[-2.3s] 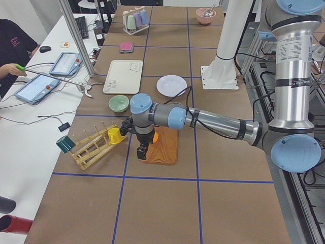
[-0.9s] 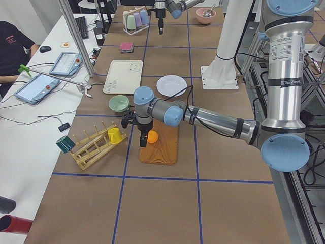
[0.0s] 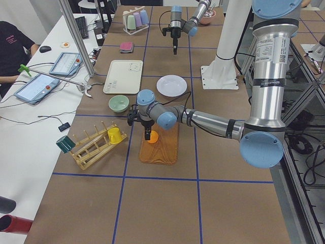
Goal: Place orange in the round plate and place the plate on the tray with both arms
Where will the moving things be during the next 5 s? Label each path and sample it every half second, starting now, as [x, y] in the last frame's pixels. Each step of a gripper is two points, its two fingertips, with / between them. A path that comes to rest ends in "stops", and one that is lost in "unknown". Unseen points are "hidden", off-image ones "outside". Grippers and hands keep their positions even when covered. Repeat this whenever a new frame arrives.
orange: [152, 137] [152, 137] [152, 137] [152, 137] [152, 129] [151, 115] [152, 102] [159, 93] [167, 89] [172, 86] [175, 85]
robot's left gripper: [148, 139]/[150, 126] [148, 143]/[149, 130] [149, 142]/[149, 129] [151, 142]/[151, 130] [152, 141]/[153, 130] [151, 127]/[151, 117] [152, 107]/[151, 97] [160, 97]/[159, 88] [170, 92]/[169, 84] [176, 90]/[175, 82] [176, 90]/[175, 82]
robot's right gripper: [175, 51]/[176, 54] [177, 53]/[177, 56] [178, 55]/[178, 57] [178, 55]/[178, 58] [178, 56]/[179, 59] [177, 61]/[177, 63] [174, 65]/[174, 68] [171, 70]/[171, 72] [169, 74]/[170, 76] [171, 75]/[171, 77] [172, 77]/[172, 78]

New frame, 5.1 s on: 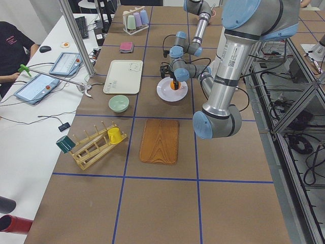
orange: [175, 85] [173, 86] [172, 87] [164, 82] [144, 72] [132, 70] [125, 70] [123, 71] stops
white round plate: [172, 89] [172, 87] [171, 84] [166, 78] [147, 70] [135, 68] [129, 68] [127, 70] [128, 72] stops
robot's left gripper: [176, 90]/[175, 82] [173, 88]/[172, 79] [170, 83]/[170, 73] [166, 81]/[167, 71] [153, 88]/[157, 79] [143, 95]/[148, 86] [140, 98]/[145, 88] [139, 98]/[144, 88] [139, 98]/[143, 88] [138, 99]/[143, 89] [136, 106]/[142, 97]
robot's right gripper: [172, 77]/[172, 78] [173, 77]/[173, 77] [173, 74]/[173, 74] [168, 66]/[168, 66] [154, 57]/[154, 58] [141, 58]/[141, 59] [137, 60]/[138, 60] [138, 62]/[138, 63] [137, 63]/[139, 65] [137, 61]/[143, 61] [145, 53]/[147, 49]

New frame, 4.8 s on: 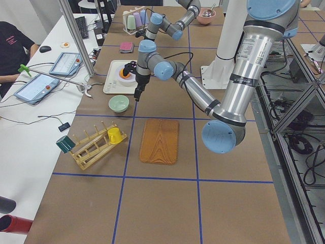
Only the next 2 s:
robot's left gripper: [137, 101]/[143, 92] [136, 113]/[142, 104] [129, 137]/[137, 126] [131, 154]/[138, 140] [135, 161]/[141, 146]
robot's right gripper: [142, 59]/[146, 55] [145, 43]/[145, 38] [141, 18]/[140, 14] [149, 5]/[149, 0] [160, 6]/[160, 1]

